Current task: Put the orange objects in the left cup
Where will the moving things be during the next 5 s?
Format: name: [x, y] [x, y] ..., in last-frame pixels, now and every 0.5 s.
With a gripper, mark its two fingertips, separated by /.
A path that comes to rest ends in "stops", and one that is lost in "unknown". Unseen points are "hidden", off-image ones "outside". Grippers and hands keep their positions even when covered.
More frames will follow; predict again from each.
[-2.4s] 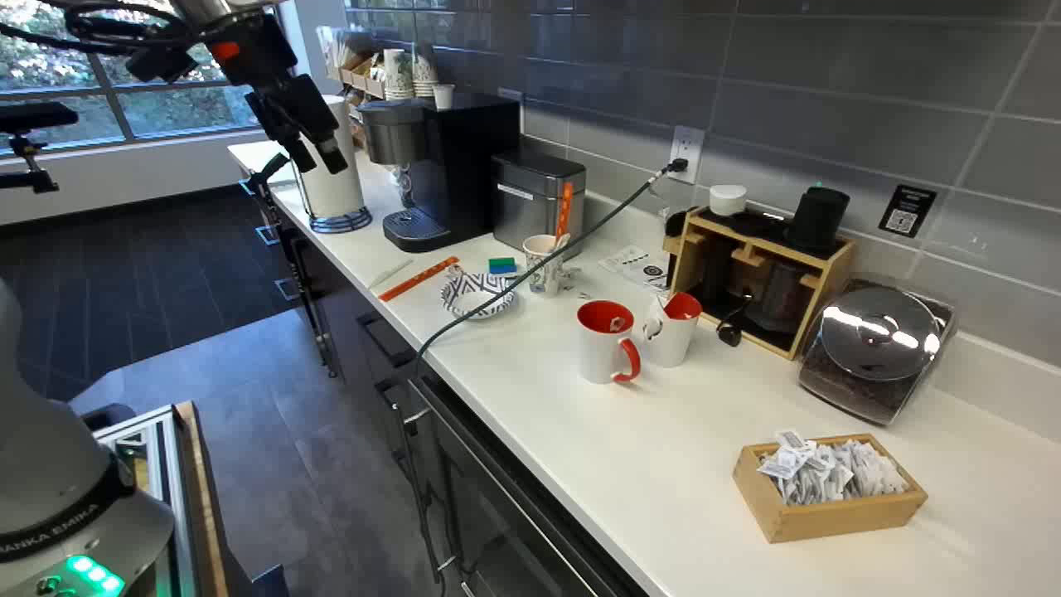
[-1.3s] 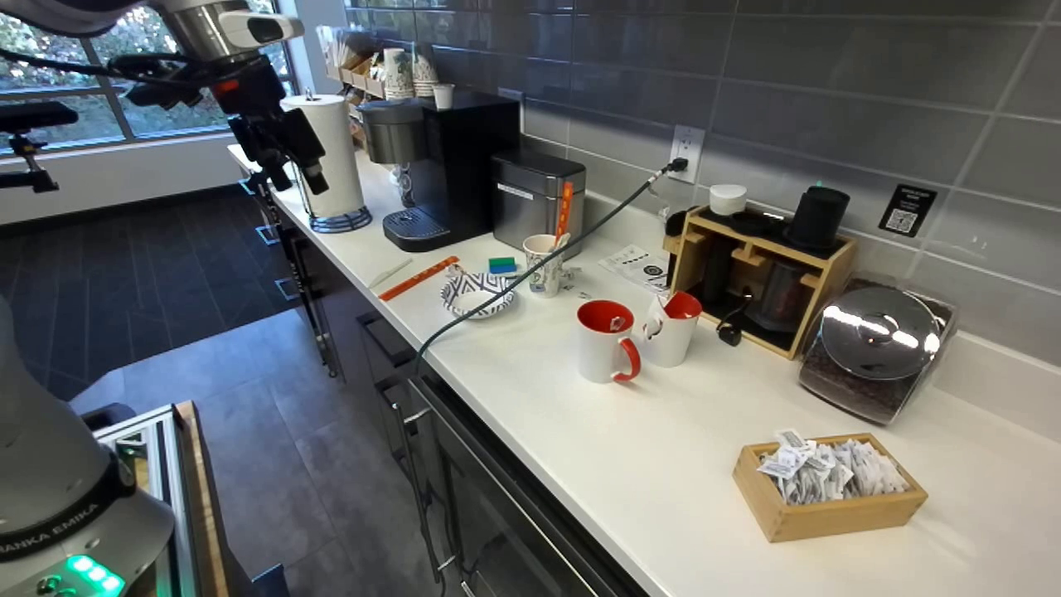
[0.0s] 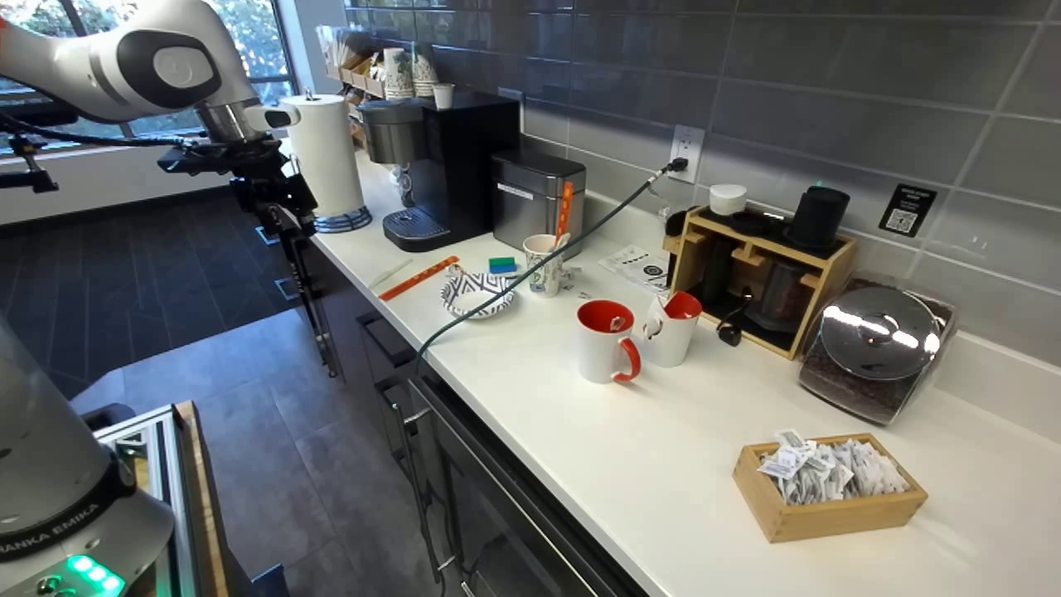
gripper: [313, 235]/[277, 235] [331, 236]/[296, 239] [357, 236]/[327, 237] [387, 237]/[357, 238] [407, 254]/[374, 256] [410, 254]/[377, 257] [423, 255]/[390, 257] [438, 260]/[406, 261] [451, 258]/[420, 260] [453, 267]/[422, 267] [447, 271]/[425, 269]

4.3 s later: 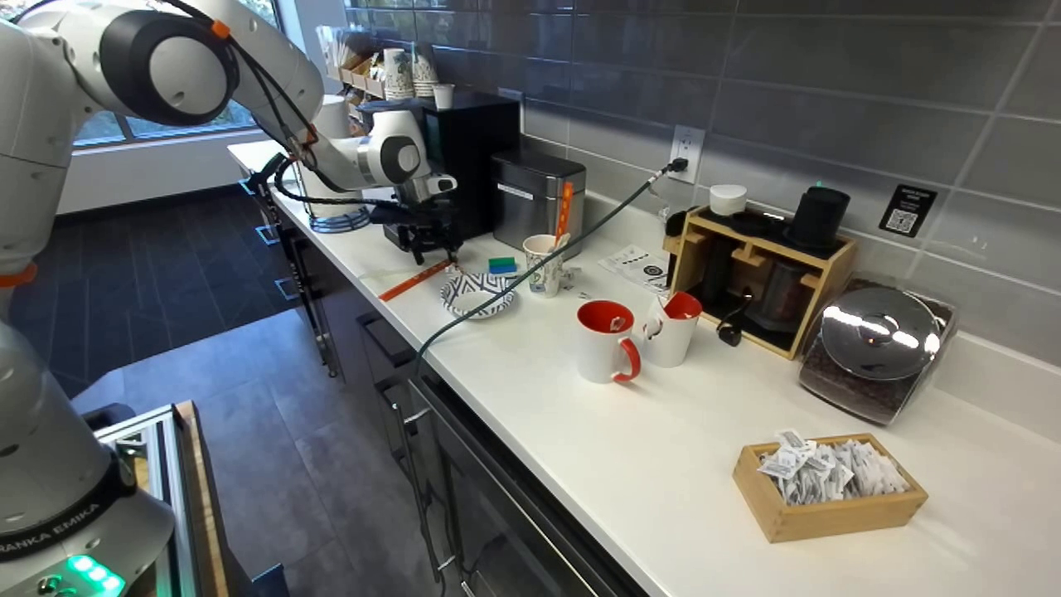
long orange packet: [419, 279] [419, 278] [418, 277] [427, 242] [437, 202] [448, 171] [465, 150] [517, 145] [535, 170] [543, 180] [550, 183]
gripper: [454, 264]/[423, 265] [448, 272]/[421, 270] [442, 269]/[432, 268] [437, 256]/[434, 256] [447, 197]/[444, 196] [481, 147]/[479, 146] [483, 132]/[480, 131] [535, 117]/[532, 116] [556, 155]/[555, 154] [551, 141]/[550, 141] [565, 151]/[563, 150]

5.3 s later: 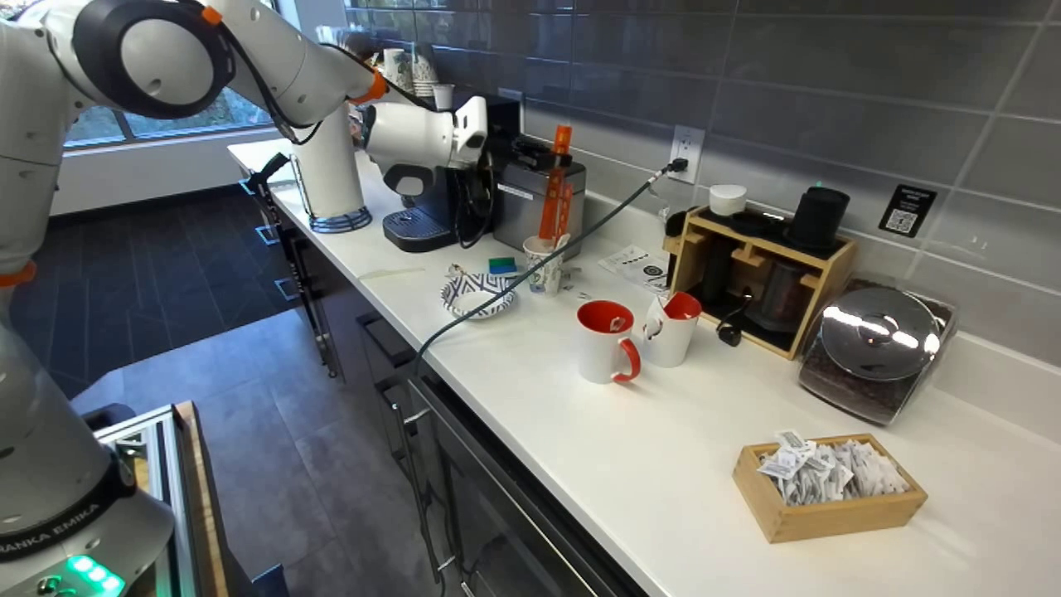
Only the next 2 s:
long orange packet: [555, 186] [557, 218] [559, 237] stops
gripper: [569, 160]/[568, 159] [580, 164]/[571, 157] [550, 136]/[536, 126] [509, 137]/[487, 128] [472, 185]/[443, 171]

